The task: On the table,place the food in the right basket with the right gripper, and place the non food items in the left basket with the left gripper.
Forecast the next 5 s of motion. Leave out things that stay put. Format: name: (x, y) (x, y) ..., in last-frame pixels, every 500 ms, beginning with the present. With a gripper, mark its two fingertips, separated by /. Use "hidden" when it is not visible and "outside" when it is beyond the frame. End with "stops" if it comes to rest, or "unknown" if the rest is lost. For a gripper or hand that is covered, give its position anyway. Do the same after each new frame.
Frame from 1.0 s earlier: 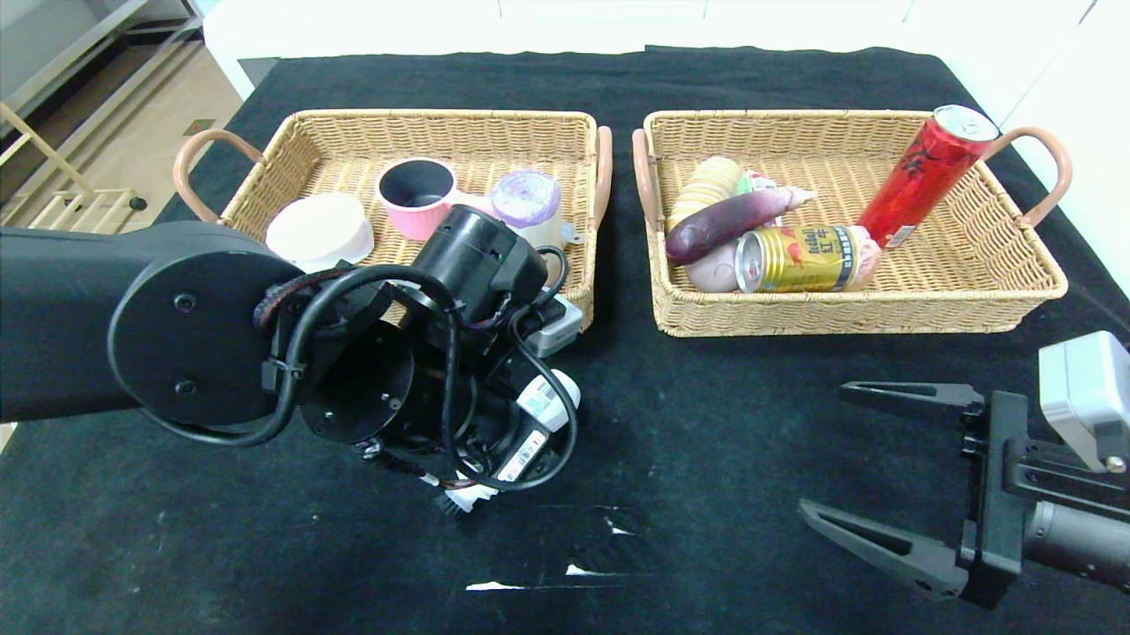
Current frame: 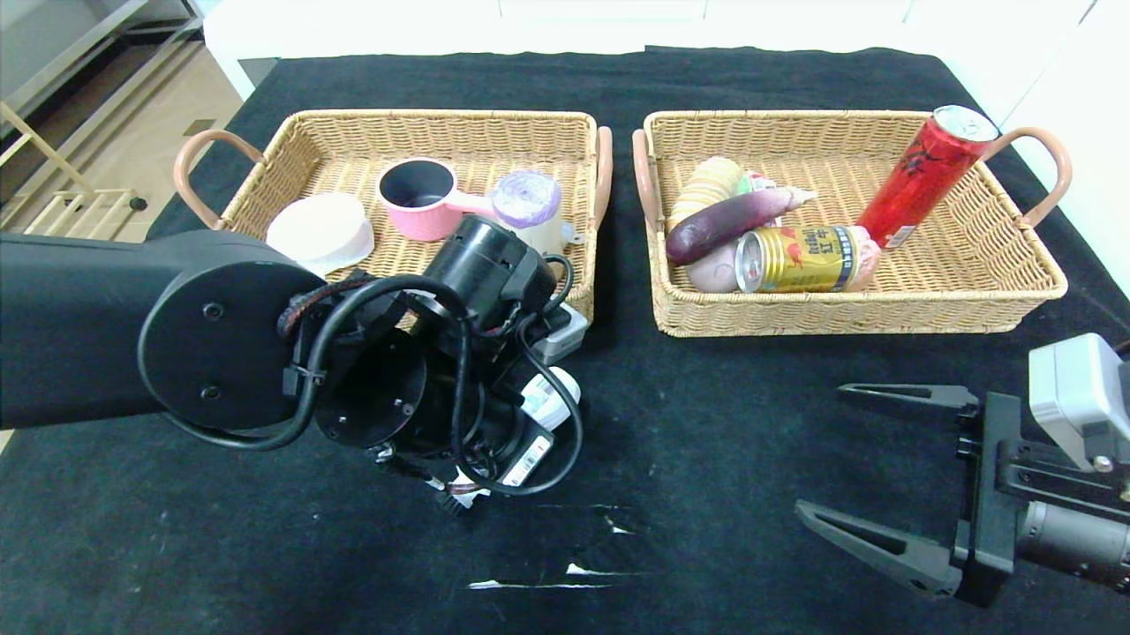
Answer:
white bottle with black tip: (517, 437) (515, 434) (490, 407) (424, 326) (387, 210) (397, 169) (418, 172) (446, 192) (490, 211) (514, 220) (514, 220)
left gripper: (542, 466)/(487, 413) (538, 458)/(493, 417) (510, 428)/(470, 390) (441, 345)/(412, 305) (426, 221)/(392, 187) (433, 184)/(400, 151) (448, 188)/(417, 155) (460, 197)/(433, 165) (456, 202)/(425, 161) (421, 229)/(382, 203) (285, 292)/(180, 277)
right gripper: (795, 506)/(837, 388) (794, 510)/(836, 391) (793, 519)/(834, 397) (795, 522)/(836, 398) (795, 520)/(836, 397) (795, 522)/(835, 399) (795, 523)/(835, 400) (795, 524)/(834, 400) (802, 510)/(843, 389) (817, 486)/(863, 370) (908, 480)/(962, 370)

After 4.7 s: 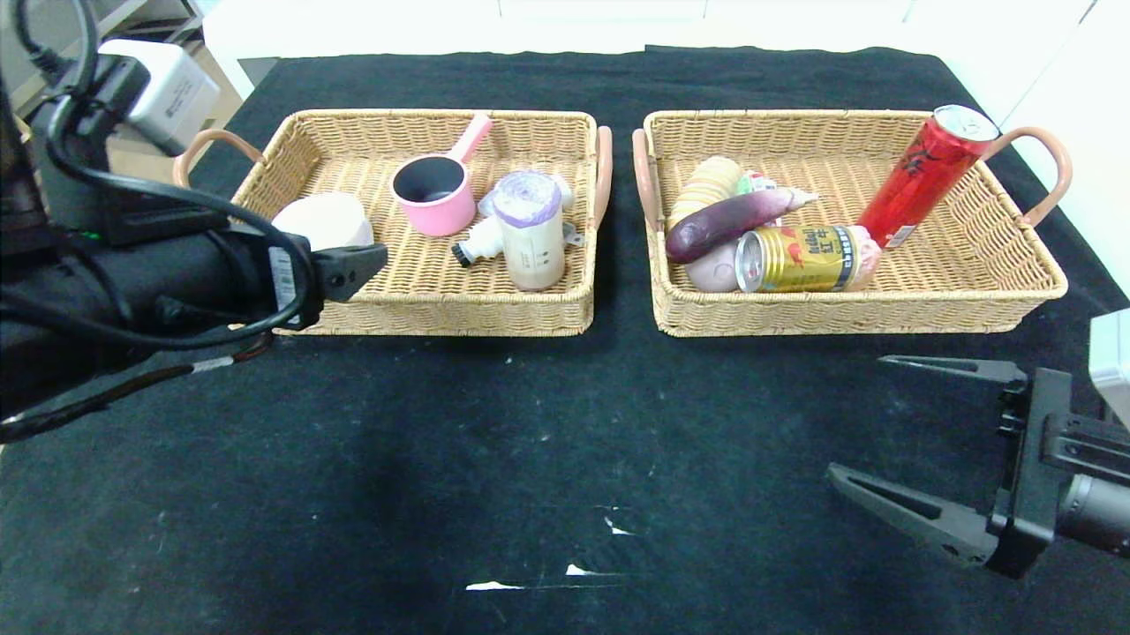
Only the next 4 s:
left gripper: (388, 254)/(344, 247) (195, 325)/(35, 303) outside outside outside outside outside outside outside
right gripper: (828, 469)/(878, 358) (979, 489)/(1037, 381) outside outside outside outside outside outside outside

